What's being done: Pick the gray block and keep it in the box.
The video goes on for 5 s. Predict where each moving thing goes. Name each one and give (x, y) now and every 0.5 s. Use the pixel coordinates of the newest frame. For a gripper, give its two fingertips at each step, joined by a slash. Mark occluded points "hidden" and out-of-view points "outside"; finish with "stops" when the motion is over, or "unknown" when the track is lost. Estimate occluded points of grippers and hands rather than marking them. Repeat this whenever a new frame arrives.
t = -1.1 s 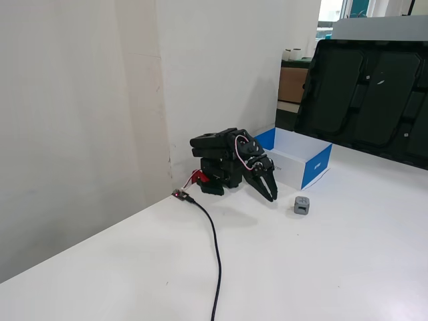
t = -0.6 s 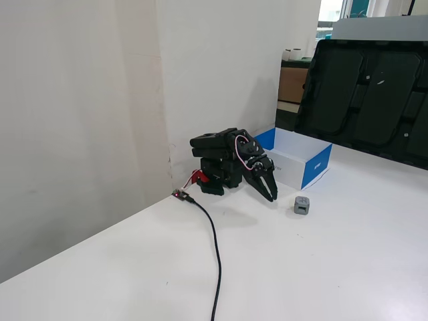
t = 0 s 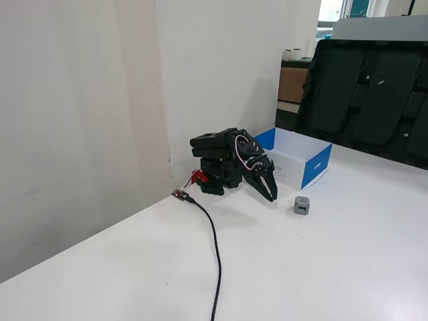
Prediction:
gray block: (302, 205) (302, 205) (302, 205) (302, 205) (302, 205) (302, 205) (302, 205) (302, 205) (301, 205) (301, 180) (302, 141)
gripper: (274, 202)/(274, 202) (274, 202)/(274, 202) (274, 202)/(274, 202) (279, 197)/(279, 197) (284, 192)/(284, 192) (288, 191)/(291, 190) (294, 197)/(311, 195) (294, 204)/(310, 204) (292, 209)/(304, 209) (306, 192)/(316, 191) (302, 145)/(310, 141)

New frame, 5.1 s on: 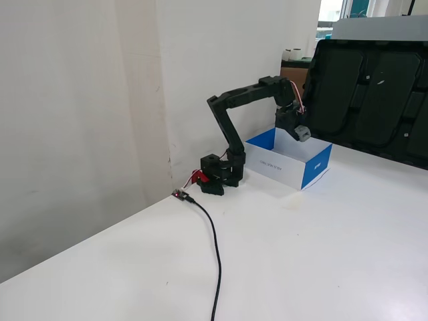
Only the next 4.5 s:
gray block: (302, 133) (298, 145) (300, 160) stops
gripper: (297, 141)/(304, 136) (283, 148)/(293, 142) (299, 143)/(300, 143) (301, 176)/(301, 176) (279, 197)/(279, 197) (275, 201)/(275, 201) stops

